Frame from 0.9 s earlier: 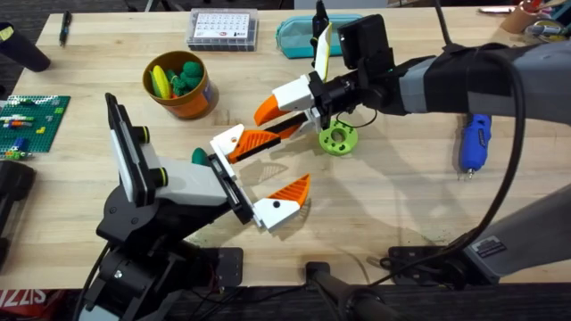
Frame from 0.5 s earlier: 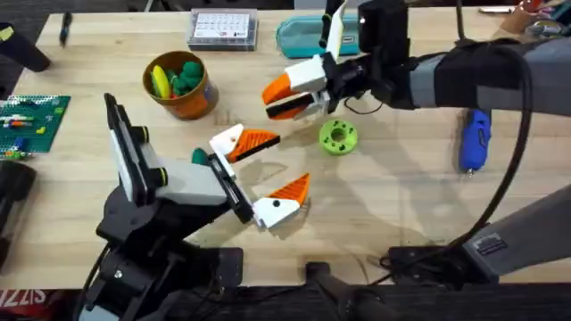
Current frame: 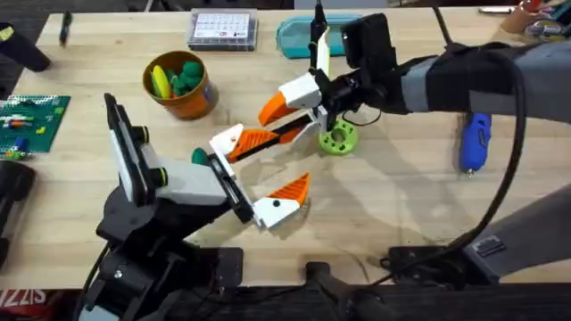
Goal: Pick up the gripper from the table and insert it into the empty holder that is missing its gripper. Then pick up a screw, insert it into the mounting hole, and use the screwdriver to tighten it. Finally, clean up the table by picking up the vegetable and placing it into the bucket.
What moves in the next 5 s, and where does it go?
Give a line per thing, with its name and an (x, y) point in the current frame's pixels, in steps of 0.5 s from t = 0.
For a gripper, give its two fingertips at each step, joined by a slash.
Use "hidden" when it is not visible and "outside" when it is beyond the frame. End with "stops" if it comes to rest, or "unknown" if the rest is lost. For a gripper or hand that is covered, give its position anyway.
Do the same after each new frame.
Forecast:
robot's left gripper: (277, 136)/(308, 174) (277, 136)/(308, 174) (276, 135)/(308, 173) (275, 135)/(307, 172) (273, 132)/(305, 168) (271, 131)/(304, 167) (278, 136)/(308, 176) (278, 137)/(308, 176) (281, 140)/(310, 181) (287, 146)/(313, 190) (287, 146)/(313, 190)
robot's right gripper: (262, 121)/(267, 135) (258, 130)/(263, 143) (260, 137)/(260, 137) (259, 135)/(259, 135) (254, 128)/(254, 128) (252, 130)/(252, 130) (256, 131)/(256, 131) (255, 133)/(255, 133) (255, 129)/(257, 135) (253, 126)/(258, 137) (256, 123)/(262, 141)

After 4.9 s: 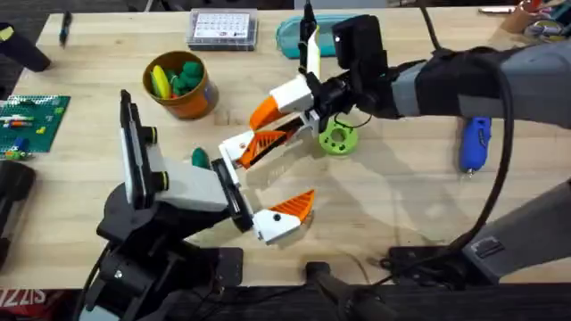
orange gripper finger: (261, 145) (261, 145) (259, 144) (257, 143) (251, 139) (239, 130) (240, 132) (241, 133) (245, 135) (251, 139) (253, 141)
robot's left gripper: (287, 146)/(313, 190) (287, 146)/(313, 190) (287, 146)/(313, 190) (286, 145)/(313, 189) (271, 132)/(304, 167) (263, 126)/(298, 157) (265, 127)/(300, 159) (266, 128)/(300, 160) (270, 131)/(303, 165) (277, 136)/(308, 174) (279, 137)/(309, 176)
robot's right gripper: (254, 125)/(259, 139) (267, 109)/(272, 135) (262, 130)/(264, 136) (262, 133)/(262, 133) (257, 123)/(257, 123) (240, 122)/(240, 122) (239, 122)/(239, 122) (240, 122)/(240, 122) (236, 121)/(240, 125) (236, 116)/(243, 126) (247, 89)/(259, 113)

